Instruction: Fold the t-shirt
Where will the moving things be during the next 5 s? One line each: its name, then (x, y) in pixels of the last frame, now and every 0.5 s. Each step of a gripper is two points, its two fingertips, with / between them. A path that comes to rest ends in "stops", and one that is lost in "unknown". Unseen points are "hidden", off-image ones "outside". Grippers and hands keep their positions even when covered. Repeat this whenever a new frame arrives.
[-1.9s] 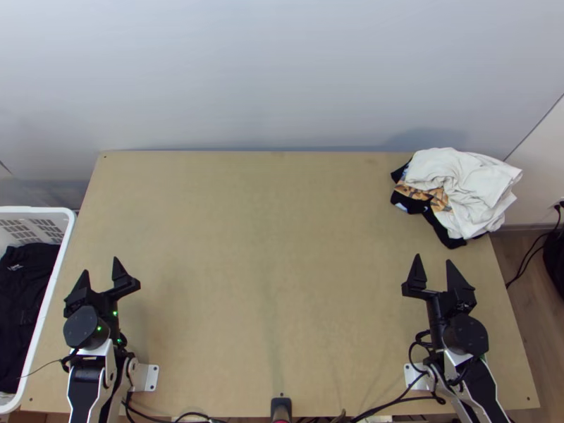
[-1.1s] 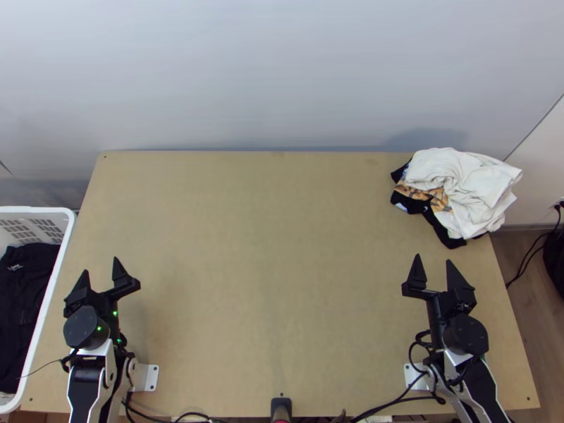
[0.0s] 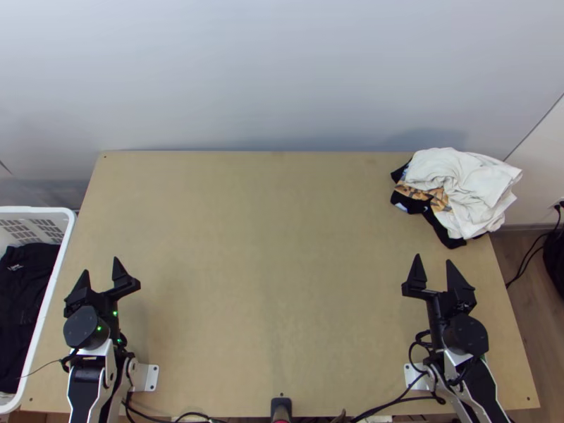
robot's left gripper: (94, 273)/(124, 260) (94, 273)/(124, 260) (96, 273)/(125, 260) (83, 265)/(118, 255) (43, 249)/(82, 233) outside/(6, 215) outside outside (2, 325)/(11, 299) (19, 329)/(26, 309) (27, 319)/(27, 319)
robot's right gripper: (417, 253)/(450, 260) (416, 253)/(448, 260) (432, 247)/(465, 256) (447, 239)/(490, 247) (454, 227)/(499, 235) (445, 208)/(488, 218) (443, 206)/(485, 217) (438, 207)/(481, 217) stops

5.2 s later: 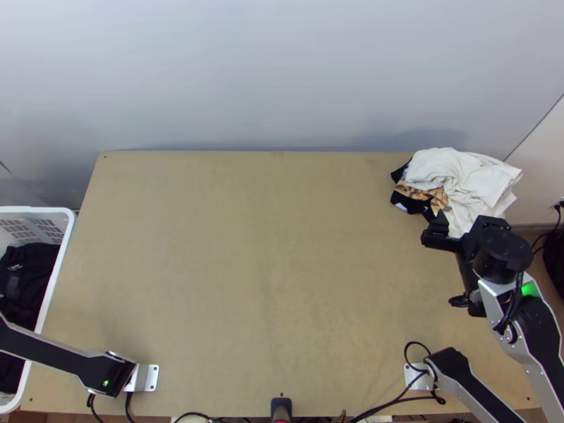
black t-shirt: (21, 286) (22, 274) (25, 241) (108, 205) (198, 234) (254, 251) (280, 258) (284, 262) stops
robot's left gripper: (17, 308)/(17, 308) outside outside (54, 118)/(54, 118) (214, 179)/(214, 179) (328, 212)/(328, 212) (370, 220)/(374, 222) (300, 198)/(336, 213) (207, 212)/(240, 219) (188, 244)/(216, 247) (191, 253)/(217, 254)
robot's right gripper: (438, 208)/(481, 215) (440, 206)/(484, 214) (452, 203)/(496, 213) (473, 207)/(520, 221) (483, 223)/(529, 239) (493, 228)/(539, 247) (506, 235)/(550, 259) (476, 234)/(519, 251) (443, 225)/(485, 235) (431, 223)/(473, 231) (427, 225)/(468, 232)

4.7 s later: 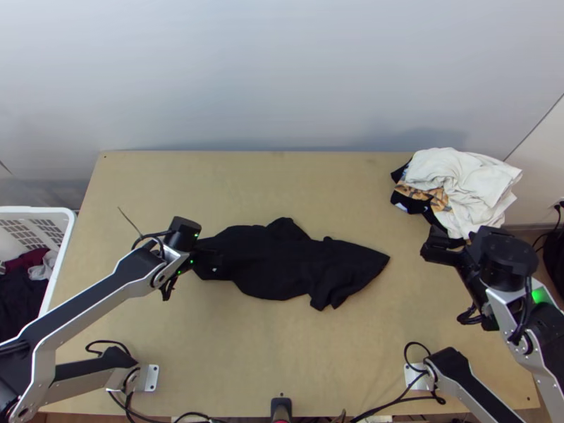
black t-shirt: (284, 262) (284, 262) (284, 262) (282, 260) (281, 257) (280, 256) (280, 256) (281, 255) (284, 251) (285, 223) (277, 195)
robot's left gripper: (187, 250)/(215, 252) (193, 254)/(217, 255) (204, 254)/(212, 255) (207, 236)/(207, 236) (200, 214)/(200, 214) (199, 210)/(199, 210) (199, 211)/(199, 211) (199, 210)/(199, 210) (198, 205)/(198, 205) (170, 168)/(170, 168) (106, 98)/(106, 98)
robot's right gripper: (429, 224)/(471, 231) (426, 225)/(468, 232) (425, 225)/(466, 231) (398, 241)/(437, 241) (348, 251)/(382, 245) (302, 255)/(333, 248) (281, 266)/(309, 258) (297, 255)/(301, 254) (318, 235)/(319, 235) (355, 187)/(355, 187) (419, 124)/(419, 124)

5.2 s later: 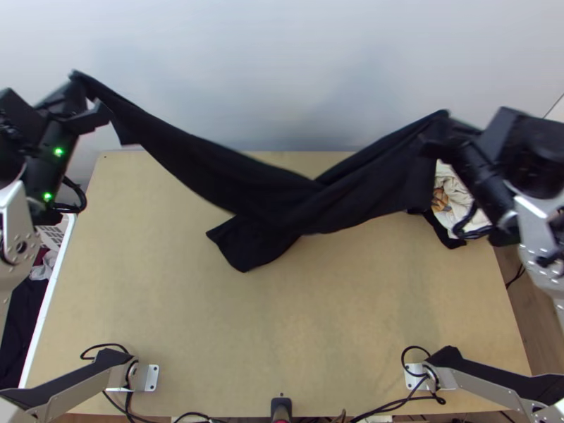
black t-shirt: (272, 188) (263, 159) (278, 165) (262, 205) (235, 232) (259, 235) (271, 235) (273, 237) (274, 239) stops
robot's left gripper: (75, 73)/(75, 73) outside outside outside outside (112, 60)/(112, 60) (171, 66)/(171, 66) (201, 75)/(201, 75) (181, 94)/(207, 84) (160, 91)/(190, 76) (181, 110)/(212, 97)
robot's right gripper: (441, 110)/(442, 110) (528, 64)/(528, 64) outside outside (470, 141)/(470, 141) (419, 155)/(420, 156) (433, 157)/(433, 157) (440, 165)/(440, 165) (420, 171)/(420, 171) (415, 176)/(416, 176) (413, 184)/(413, 184)

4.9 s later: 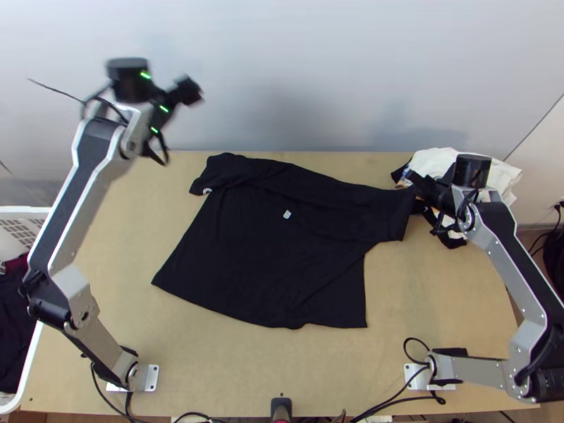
robot's left gripper: (161, 97)/(192, 81) (261, 195)/(293, 201) (309, 268)/(334, 287) (331, 296)/(353, 319) (342, 306)/(363, 329) (344, 308)/(362, 330) (347, 308)/(351, 312) (342, 303)/(342, 303) (328, 290)/(328, 290) (325, 286)/(325, 286) (323, 284)/(323, 284)
robot's right gripper: (415, 182)/(415, 183) (408, 185)/(408, 185) (407, 189)/(407, 189) (405, 191)/(405, 191) (403, 190)/(412, 196) (402, 186)/(423, 202) (401, 190)/(424, 206) (377, 208)/(399, 221) (339, 225)/(362, 234) (332, 231)/(355, 239) (339, 231)/(358, 235)

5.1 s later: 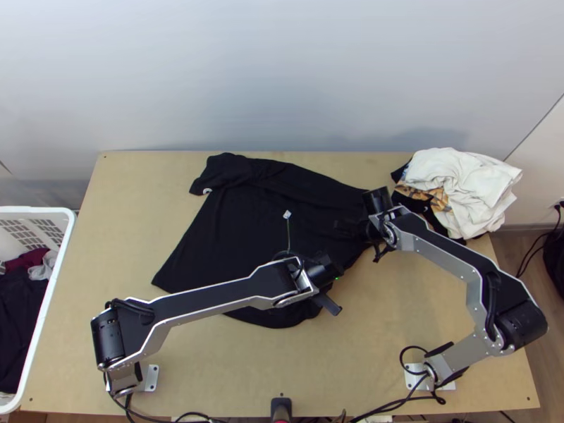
black t-shirt: (272, 239) (272, 239) (270, 220) (268, 202) (243, 166) (232, 121) (248, 112) (257, 161) (260, 226) (250, 256) (262, 265)
robot's left gripper: (323, 283)/(323, 283) (320, 280)/(320, 280) (302, 261)/(302, 261) (238, 187)/(238, 187) (122, 97)/(122, 97) (23, 37)/(23, 37) outside outside outside (29, 169)/(29, 169) (122, 185)/(122, 185)
robot's right gripper: (341, 230)/(357, 234) (352, 229)/(352, 229) (369, 191)/(369, 191) (401, 140)/(402, 140) (447, 94)/(448, 94) (482, 72)/(482, 73) (537, 46)/(537, 46) outside outside (494, 160)/(494, 160) (419, 162)/(419, 162)

